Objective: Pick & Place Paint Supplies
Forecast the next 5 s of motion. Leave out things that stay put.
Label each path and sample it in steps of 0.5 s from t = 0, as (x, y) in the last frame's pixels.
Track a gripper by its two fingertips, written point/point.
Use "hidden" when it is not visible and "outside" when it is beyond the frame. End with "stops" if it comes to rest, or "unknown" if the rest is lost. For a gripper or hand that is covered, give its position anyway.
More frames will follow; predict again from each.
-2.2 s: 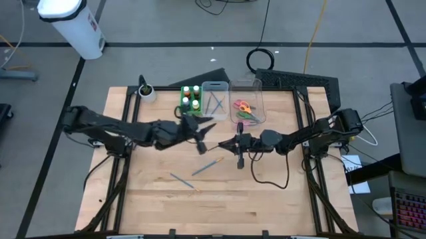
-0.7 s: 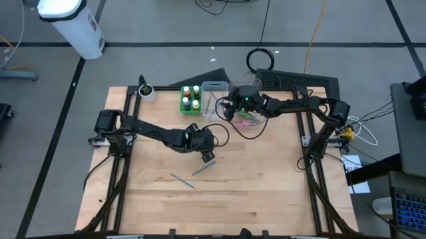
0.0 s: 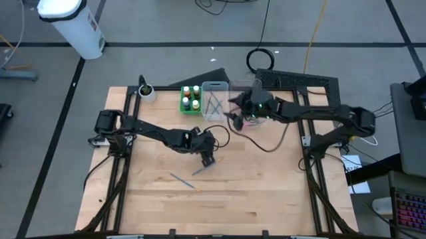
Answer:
blue paintbrush: (208, 166) (208, 166) (207, 166) (213, 157) (228, 148) (236, 155) stops
robot's left gripper: (209, 143)/(213, 151) (222, 152)/(225, 161) (220, 153)/(223, 159) (221, 154)/(222, 154) (225, 146)/(225, 146) (224, 153)/(224, 154) (226, 154)/(226, 156) (228, 150)/(228, 152) stops
robot's right gripper: (224, 112)/(229, 101) (233, 131)/(236, 120) (234, 133)/(237, 122) (234, 133)/(237, 122) (236, 136)/(238, 125) (240, 146)/(241, 135) (250, 166)/(251, 154) (250, 164)/(251, 159) (255, 162)/(255, 160) (254, 161)/(254, 161) (251, 158)/(251, 158)

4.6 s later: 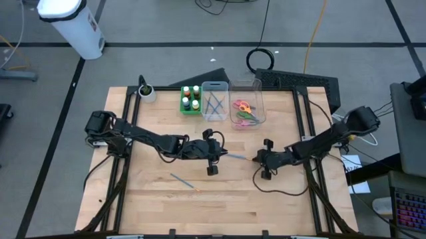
blue paintbrush: (238, 157) (238, 155) (234, 150) (229, 136) (228, 128) (228, 128) (226, 125) (221, 114) (216, 106) (213, 105) (211, 104)
robot's left gripper: (228, 150)/(228, 152) (229, 149)/(229, 151) (229, 138)/(232, 150) (207, 127)/(211, 142) (206, 127)/(209, 140) (226, 124)/(230, 139) (228, 124)/(231, 133) (229, 125)/(229, 126) (213, 95)/(213, 96) (215, 100)/(215, 101) (215, 106)/(217, 107)
robot's right gripper: (253, 160)/(253, 160) (250, 158)/(250, 158) (249, 154)/(249, 154) (244, 144)/(244, 144) (242, 134)/(242, 134) (242, 137)/(242, 137) stops

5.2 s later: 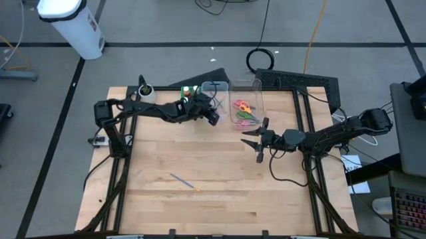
robot's left gripper: (212, 105)/(217, 109) (217, 98)/(225, 105) (225, 98)/(232, 107) (204, 140)/(207, 151) (204, 181)/(199, 193) (202, 185)/(197, 197) (201, 190)/(198, 197) (200, 191)/(198, 196) (195, 190)/(192, 199) (194, 192)/(192, 196) (193, 194)/(193, 195)

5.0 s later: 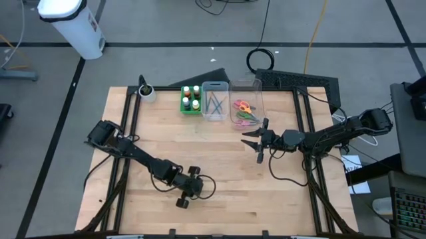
blue paintbrush: hidden hidden (231, 148) (232, 140) (234, 128) (228, 107) (222, 98) (218, 103) (214, 104) stops
robot's left gripper: (193, 194)/(193, 195) (201, 191)/(201, 192) (228, 162)/(228, 162) (237, 139)/(237, 139) (236, 129)/(236, 129) (232, 107)/(232, 107) (228, 87)/(228, 87) (224, 86)/(225, 87) (214, 81)/(220, 89) (193, 91)/(196, 102) (181, 131)/(182, 142)
robot's right gripper: (241, 140)/(242, 134) (241, 140)/(242, 134) (241, 139)/(242, 134) (236, 142)/(238, 132) (228, 135)/(230, 126) (228, 132)/(230, 123) stops

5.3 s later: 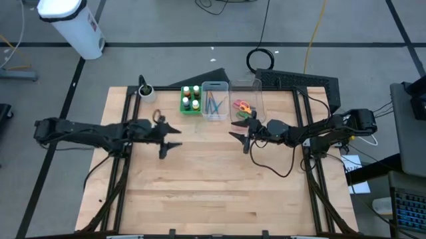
robot's left gripper: (182, 133)/(183, 145) (168, 120)/(171, 131) stops
robot's right gripper: (229, 132)/(231, 124) (230, 132)/(232, 124) (249, 127)/(251, 119) (265, 129)/(266, 120) (265, 129)/(268, 121) (269, 129)/(271, 121) (268, 132)/(270, 123) (268, 141)/(268, 132) stops

